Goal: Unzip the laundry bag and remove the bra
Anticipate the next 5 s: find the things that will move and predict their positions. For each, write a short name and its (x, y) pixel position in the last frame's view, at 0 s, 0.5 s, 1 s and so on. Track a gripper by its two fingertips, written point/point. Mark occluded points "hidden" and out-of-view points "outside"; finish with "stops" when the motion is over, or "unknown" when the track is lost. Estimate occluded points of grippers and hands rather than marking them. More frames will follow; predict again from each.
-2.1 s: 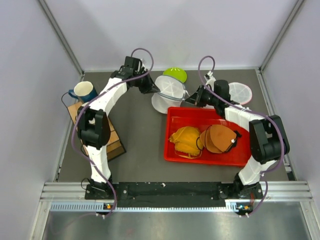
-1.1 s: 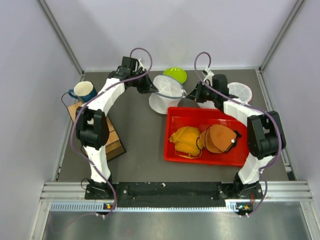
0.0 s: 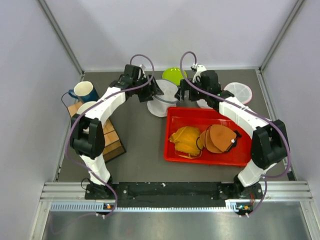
robot's left gripper: (153, 99)/(163, 94) (137, 80)/(149, 73) (133, 79)/(145, 71) (134, 83)/(146, 76) (141, 88)/(151, 81) (149, 100)/(159, 93) (150, 105)/(159, 99) stops
robot's right gripper: (175, 96)/(189, 94) (160, 94)/(174, 89) (151, 90)/(163, 85) (160, 91)/(160, 91) (164, 87)/(164, 87) (168, 90)/(169, 90) (167, 90)/(169, 89) (165, 90)/(172, 89) (164, 95)/(171, 94) (168, 95)/(171, 94) (172, 92)/(173, 92)

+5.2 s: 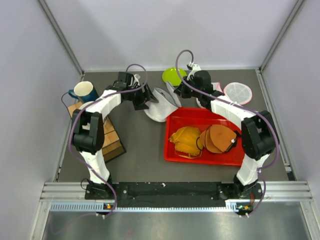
white mesh laundry bag with grey zipper: (162, 103) (159, 102) (154, 97) (153, 98) (153, 99) (152, 97) (149, 93) (151, 92) (151, 93) (151, 94) (150, 96)
dark red bra: hidden (157, 103) (151, 105) (150, 105) (151, 106) (149, 106) (151, 104) (157, 101) (157, 101) (157, 101) (157, 94)
robot's left gripper: (149, 108)/(158, 102) (142, 103)/(155, 97) (143, 70)/(155, 74) (144, 64)/(153, 78) (150, 64)/(156, 78) (151, 76)/(151, 76) (139, 68)/(139, 68) (139, 77)/(139, 77) (139, 77)/(139, 77) (138, 80)/(138, 80) (135, 84)/(135, 84)
robot's right gripper: (175, 91)/(175, 91) (176, 83)/(176, 83) (168, 70)/(168, 70) (166, 75)/(166, 75) (165, 79)/(165, 79) (165, 75)/(169, 70) (175, 79)/(188, 78) (162, 99)/(170, 98) (159, 98)/(167, 97) (161, 100)/(168, 100) (165, 94)/(165, 94)

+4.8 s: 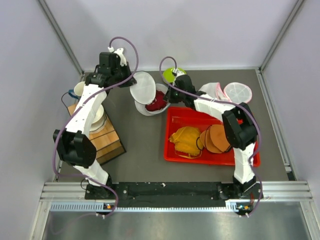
dark red bra: (156, 101) (158, 84) (162, 92) (180, 98) (185, 127) stops
white bra: hidden (159, 104) (159, 103) (160, 102) (161, 102) (161, 103) (161, 103) (162, 103) (163, 101) (163, 97) (179, 96)
robot's left gripper: (136, 82)/(136, 82) (133, 85)/(133, 85) (133, 85)/(133, 85) (133, 84)/(133, 84) (133, 84)/(133, 84) (134, 86)/(134, 86) (133, 87)/(133, 87) (130, 88)/(130, 88) stops
robot's right gripper: (164, 98)/(164, 98) (167, 79)/(167, 79) (169, 85)/(169, 85) (192, 98)/(192, 98) (189, 120)/(199, 118) (171, 91)/(179, 90) (158, 99)/(164, 98) (162, 106)/(164, 105) (160, 95)/(160, 95) (164, 76)/(164, 76) (180, 56)/(180, 56)

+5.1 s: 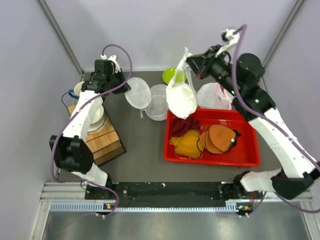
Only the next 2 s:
white mesh laundry bag with grey zipper: (150, 100) (149, 89) (144, 80) (136, 84) (127, 91)
white bra: (182, 96) (201, 111) (213, 123) (216, 125) (219, 126)
robot's left gripper: (130, 88)/(130, 88) (129, 66)/(129, 66) (128, 60)/(128, 60) (114, 65)/(129, 59) (123, 67)/(141, 66)
robot's right gripper: (186, 57)/(186, 57) (218, 94)/(218, 94) (234, 105)/(234, 105) (220, 114)/(238, 116) (217, 97)/(236, 100)

